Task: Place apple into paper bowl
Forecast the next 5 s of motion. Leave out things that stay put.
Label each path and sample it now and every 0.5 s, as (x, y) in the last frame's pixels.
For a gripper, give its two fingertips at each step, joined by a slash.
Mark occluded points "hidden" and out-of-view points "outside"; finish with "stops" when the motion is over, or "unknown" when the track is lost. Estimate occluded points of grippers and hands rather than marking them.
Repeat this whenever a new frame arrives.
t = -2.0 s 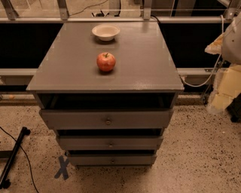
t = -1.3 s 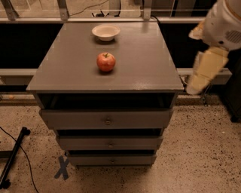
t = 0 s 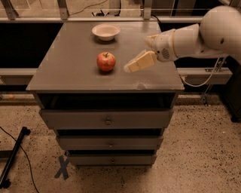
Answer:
robot gripper: (125, 69)/(145, 39) (123, 65)/(145, 37) (118, 67)/(141, 39) (111, 70)/(132, 42) (105, 69)/(122, 46) (101, 68)/(114, 50) (102, 64)/(111, 51) (98, 72)/(116, 47) (96, 73)/(115, 47) (95, 70)/(110, 49) (93, 67)/(105, 52)

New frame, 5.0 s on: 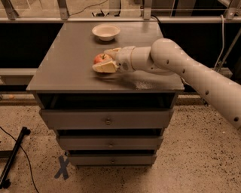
red apple: (103, 63) (103, 61) (106, 55) (113, 34) (122, 16) (127, 5) (124, 6) (118, 7) (113, 10) (109, 15) (107, 19)
robot gripper: (93, 67)/(105, 52) (94, 65)/(104, 50) (96, 58)/(107, 44) (103, 37)/(115, 22) (112, 18)/(124, 8) (117, 7)/(129, 0) (114, 8)/(126, 0) (108, 8)/(119, 0) (103, 12)/(115, 3) (99, 16)/(112, 7) (98, 19)/(111, 10)

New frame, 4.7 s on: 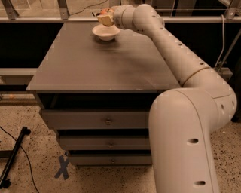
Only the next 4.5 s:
red apple: (107, 17) (107, 20) (106, 22) (105, 24) (105, 25) (105, 25) (106, 28) (107, 31) stops
robot gripper: (98, 18)/(111, 9) (97, 20)/(110, 11) (97, 23)/(109, 14) (96, 25)/(109, 16) (95, 25)/(108, 17) (95, 26)/(108, 17) (92, 29)/(112, 17) (90, 30)/(117, 15) (94, 25)/(122, 10) (97, 19)/(125, 4)

